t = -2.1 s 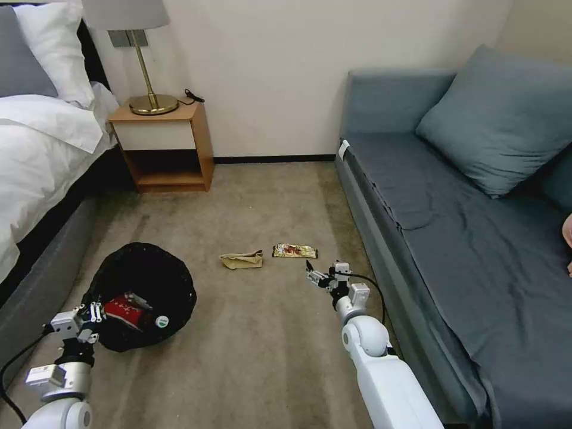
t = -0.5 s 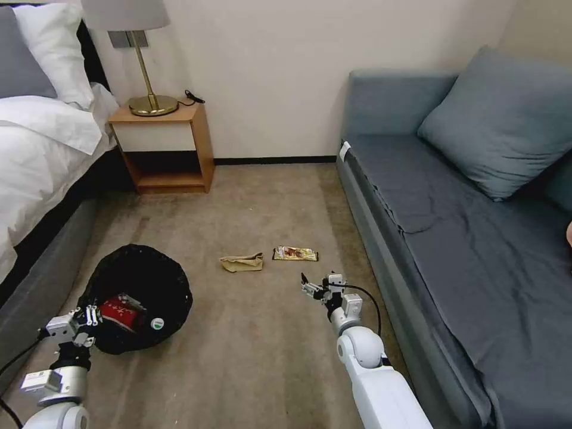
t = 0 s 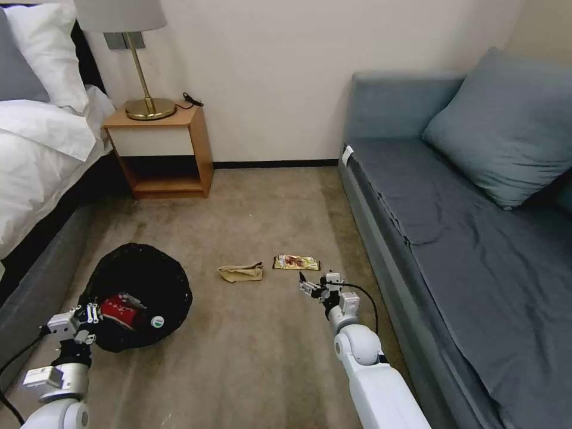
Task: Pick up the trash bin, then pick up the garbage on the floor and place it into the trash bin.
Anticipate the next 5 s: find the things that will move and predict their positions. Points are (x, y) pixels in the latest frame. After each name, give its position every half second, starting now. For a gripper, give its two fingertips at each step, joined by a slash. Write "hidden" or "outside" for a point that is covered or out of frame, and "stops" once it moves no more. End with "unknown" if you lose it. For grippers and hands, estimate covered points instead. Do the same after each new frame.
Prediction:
white trash bin with black liner: (136, 298) (137, 298) (137, 298) (138, 299) (139, 299) (140, 300) (139, 302) (142, 304) (146, 306) stops
crumpled brown paper bag: (241, 273) (239, 285) (236, 303) (234, 320) (232, 340) (229, 363) stops
yellow snack wrapper: (297, 263) (296, 274) (297, 290) (298, 306) (300, 323) (301, 343) (302, 348) (302, 348) (302, 348) (302, 348) hidden
robot's left gripper: (91, 288)/(94, 288) (92, 289)/(95, 288) (92, 290)/(95, 289) (92, 290)/(95, 290) (94, 290)/(96, 290) (95, 290)/(98, 290) (95, 293)/(97, 293) (96, 296)/(98, 296) (102, 298)/(105, 298) stops
robot's right gripper: (330, 273)/(301, 274) (327, 272)/(299, 274) (326, 273)/(297, 276) (326, 276)/(298, 279) (322, 279)/(293, 282) (315, 279)/(287, 285) (292, 275)/(266, 289) (253, 270)/(233, 293) (223, 317)/(209, 350) (227, 346)/(220, 383) (239, 348)/(236, 384)

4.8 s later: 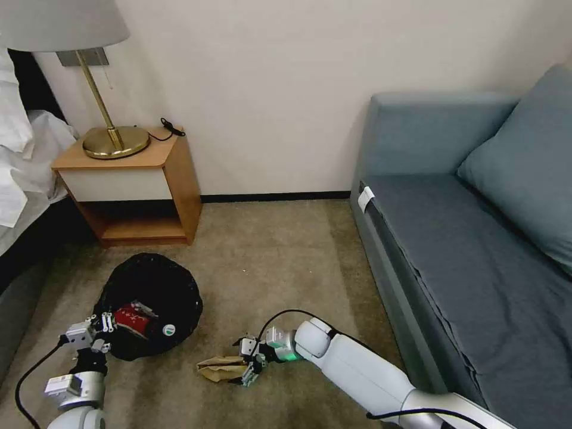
white trash bin with black liner: (148, 307) (150, 306) (150, 306) (150, 304) (150, 304) (150, 304) (151, 303) (152, 302) (156, 302) (160, 302) (164, 302)
crumpled brown paper bag: (228, 367) (228, 367) (228, 368) (230, 368) (230, 361) (233, 339) (242, 291) (240, 236) (183, 221) (148, 260) (156, 281)
robot's left gripper: (105, 298)/(107, 297) (108, 297)/(110, 296) (108, 297)/(110, 296) (108, 295)/(110, 295) (108, 295)/(110, 295) (109, 295)/(111, 294) (108, 294)/(110, 294) (112, 292)/(114, 291) (114, 291)/(117, 291) (119, 291)/(121, 291) (123, 291)/(125, 290)
robot's right gripper: (236, 345)/(231, 381) (244, 349)/(242, 383) (244, 360)/(243, 376) (246, 366)/(246, 366) (246, 361)/(246, 362) (248, 338)/(248, 338) (267, 302)/(267, 302) (256, 228)/(256, 228) (190, 227)/(190, 227) (172, 269)/(172, 270) (180, 285)/(180, 285)

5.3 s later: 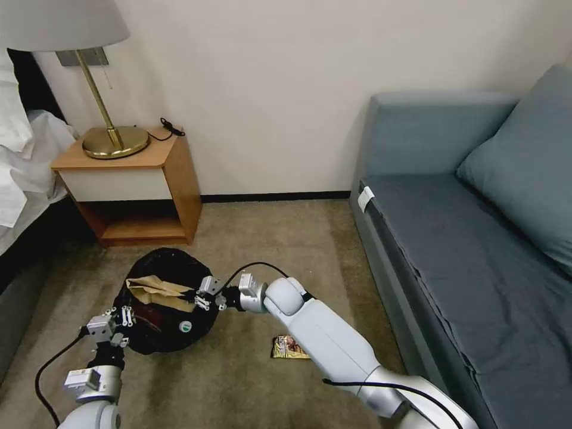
crumpled brown paper bag: (161, 293) (164, 300) (164, 307) (158, 307) (156, 306) (155, 306) (153, 305) (156, 301) (157, 302) (159, 304) (160, 306)
robot's left gripper: (126, 291)/(128, 291) (127, 292)/(129, 292) (127, 292)/(130, 292) (120, 289)/(123, 289) (120, 288)/(122, 287) (117, 288)/(120, 287) (115, 286)/(117, 285) (119, 282)/(121, 282) (121, 282)/(124, 282) (122, 283)/(124, 282) (123, 287)/(126, 287)
robot's right gripper: (182, 297)/(182, 297) (186, 300)/(185, 302) (191, 289)/(183, 312) (200, 267)/(186, 300) (212, 240)/(196, 270) (243, 188)/(222, 212) (272, 187)/(250, 207) (298, 213)/(276, 232) (314, 262)/(294, 284) (307, 300)/(287, 324) (297, 321)/(278, 346)

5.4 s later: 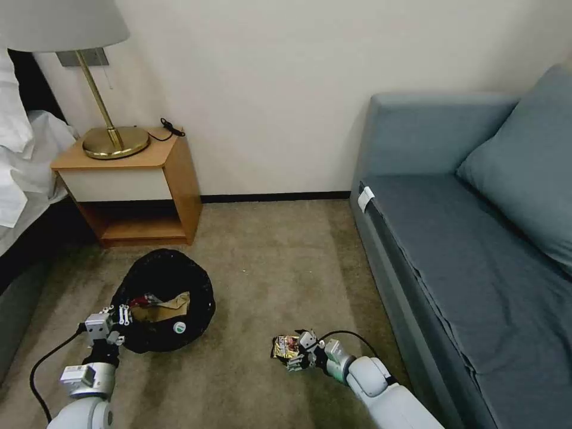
yellow snack wrapper: (302, 348) (302, 348) (301, 348) (299, 347) (293, 342) (298, 335) (299, 325) (300, 296) (289, 255) (245, 252) (202, 249)
robot's right gripper: (298, 332)/(279, 357) (307, 335)/(289, 359) (313, 337)/(294, 360) (313, 340)/(297, 359) (306, 347)/(301, 353) (305, 349)/(305, 349) (305, 341)/(305, 341) (309, 312)/(308, 312) (299, 260)/(299, 260) (265, 239)/(265, 239) (195, 239)/(195, 239)

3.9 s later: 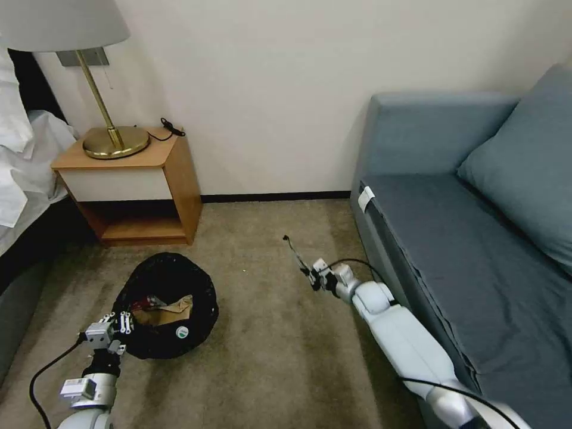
yellow snack wrapper: (298, 256) (254, 253) (211, 250) (167, 247) (172, 267) (176, 286) (176, 295) (174, 300) stops
robot's left gripper: (125, 296)/(127, 295) (124, 296)/(127, 296) (122, 289)/(125, 289) (126, 287)/(128, 287) (128, 289)/(131, 288) (129, 290)/(132, 290) (129, 289)/(131, 289) (128, 290)/(130, 290) (123, 288)/(126, 288) stops
robot's right gripper: (302, 267)/(302, 267) (272, 242)/(272, 242) (204, 235)/(203, 235) (173, 264)/(173, 264) (169, 288)/(169, 288) (181, 299)/(180, 301) (191, 287)/(177, 307) (212, 250)/(188, 276) (246, 222)/(220, 241) (287, 222)/(261, 236) (312, 244)/(287, 255)

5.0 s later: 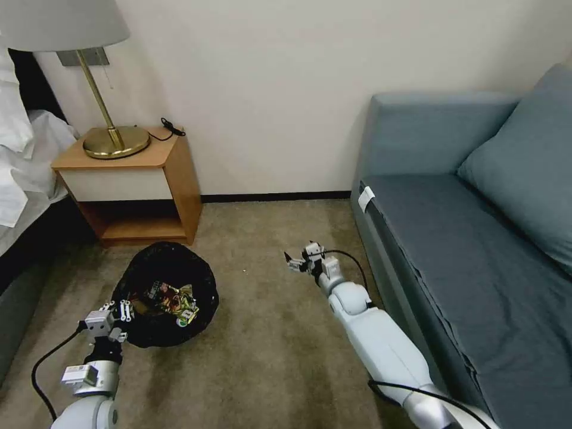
white trash bin with black liner: (165, 295) (153, 283) (140, 271) (129, 262) (133, 270) (143, 282) (147, 285) stops
crumpled brown paper bag: (163, 300) (156, 288) (149, 277) (142, 267) (145, 272) (155, 284) (158, 285) stops
yellow snack wrapper: (173, 301) (164, 289) (154, 276) (145, 266) (146, 275) (154, 287) stops
robot's left gripper: (124, 284)/(127, 284) (114, 278)/(117, 277) (89, 279)/(91, 277) (78, 272)/(79, 270) (87, 283)/(87, 281) (102, 293)/(103, 291) (97, 302)/(105, 285) (80, 314)/(101, 286) (62, 307)/(93, 282) (88, 286)/(129, 275) (134, 274)/(173, 272)
robot's right gripper: (312, 244)/(287, 255) (321, 261)/(295, 271) (326, 276)/(300, 286) (327, 283)/(302, 293) (327, 289)/(302, 299) (325, 288)/(300, 299) (325, 289)/(300, 300) (324, 290)/(299, 301) (327, 291)/(301, 302) (331, 290)/(305, 300) (336, 281)/(308, 288)

